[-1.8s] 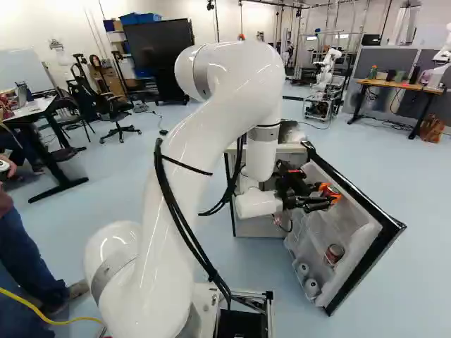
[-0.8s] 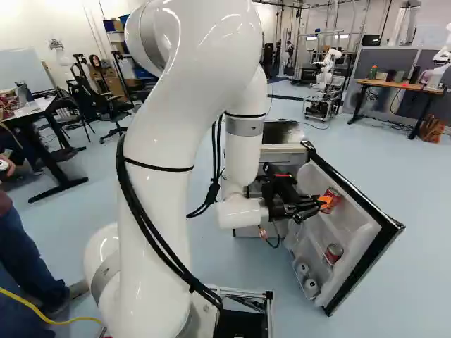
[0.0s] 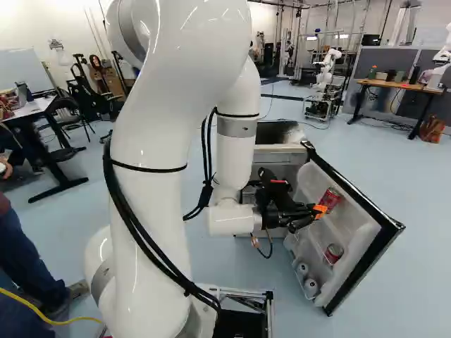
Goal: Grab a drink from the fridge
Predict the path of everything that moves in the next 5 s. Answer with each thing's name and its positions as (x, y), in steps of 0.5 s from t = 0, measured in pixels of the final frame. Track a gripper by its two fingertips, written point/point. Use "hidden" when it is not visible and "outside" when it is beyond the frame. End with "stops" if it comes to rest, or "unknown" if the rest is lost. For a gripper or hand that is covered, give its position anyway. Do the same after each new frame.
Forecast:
red soda can: (329, 200) (329, 200) (329, 200) (329, 200) (329, 200) (329, 200) (329, 200) (331, 201) (332, 203) (328, 207) (315, 202)
robot's right gripper: (327, 211)/(328, 213) (321, 208)/(331, 219) (306, 196)/(332, 225) (303, 193)/(327, 220) (307, 192)/(329, 219) (315, 194)/(336, 220) (323, 197)/(340, 219) (330, 203)/(337, 212) (331, 201)/(339, 211) (326, 208)/(334, 218) (315, 205)/(323, 215)

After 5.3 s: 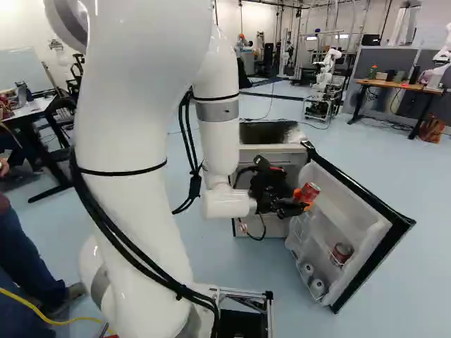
red soda can: (306, 195) (288, 177) (272, 159) (264, 139) (259, 135) (254, 132) (249, 129) (248, 132) stops
robot's right gripper: (304, 196)/(313, 205) (285, 177)/(294, 185) (270, 158)/(280, 164) (261, 140)/(271, 145) (254, 132)/(264, 136) (249, 130)/(258, 133) (246, 128)/(255, 130) (246, 131)/(255, 133) (246, 132)/(255, 134) (238, 132)/(261, 138) (236, 135)/(261, 142)

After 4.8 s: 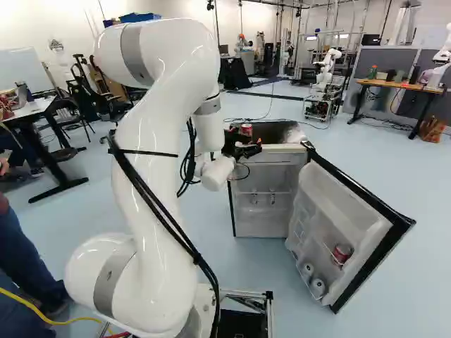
robot's right gripper: (237, 134)/(261, 140) (234, 137)/(260, 143) (240, 136)/(267, 144) (250, 140)/(278, 150) (260, 146)/(288, 158) (271, 152)/(299, 167) (278, 159)/(307, 175) (284, 163)/(314, 181) (292, 165)/(323, 184) (301, 166)/(333, 185) (312, 165)/(346, 185)

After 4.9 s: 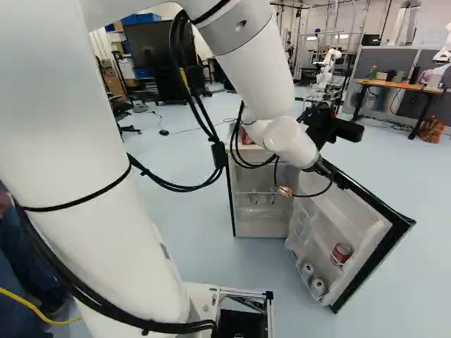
robot's right gripper: (310, 166)/(343, 185) (321, 162)/(357, 182) (329, 156)/(366, 174) (334, 156)/(370, 174) (340, 160)/(376, 178) (347, 164)/(382, 183) (352, 169)/(388, 188) (357, 178)/(393, 199) (363, 183)/(398, 204) (360, 188)/(396, 211) (356, 193)/(392, 219)

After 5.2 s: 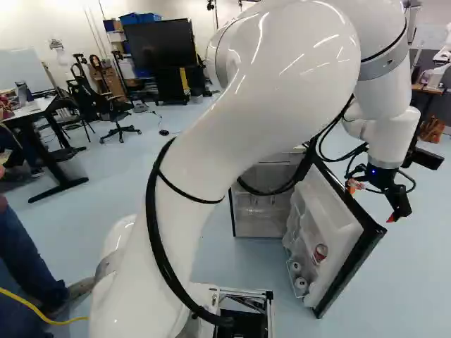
black mini fridge door: (330, 232) (313, 233) (296, 230) (289, 225) (282, 221) (278, 218) (275, 216) (273, 214) (273, 211) (271, 207) (270, 204)
robot's right gripper: (353, 195)/(390, 221) (346, 200)/(382, 228) (336, 206)/(371, 236) (324, 211)/(358, 243) (310, 213)/(343, 245) (294, 213)/(326, 244) (279, 213)/(309, 243) (263, 212)/(293, 238) (249, 207)/(279, 227) (238, 198)/(269, 212) (236, 187)/(266, 197)

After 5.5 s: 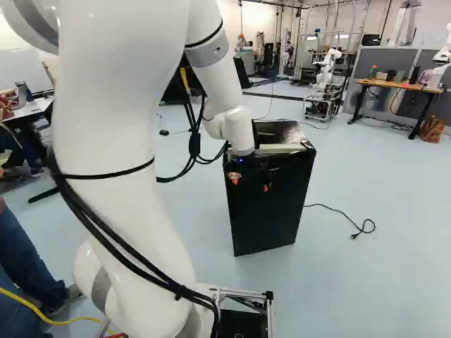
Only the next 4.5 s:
robot's right gripper: (239, 183)/(267, 190) (240, 179)/(267, 185) (242, 172)/(268, 177) (242, 169)/(268, 174) (239, 175)/(266, 180) (236, 176)/(263, 181) (228, 164)/(255, 168) (226, 147)/(253, 152) (229, 133)/(255, 138) (230, 134)/(256, 139)

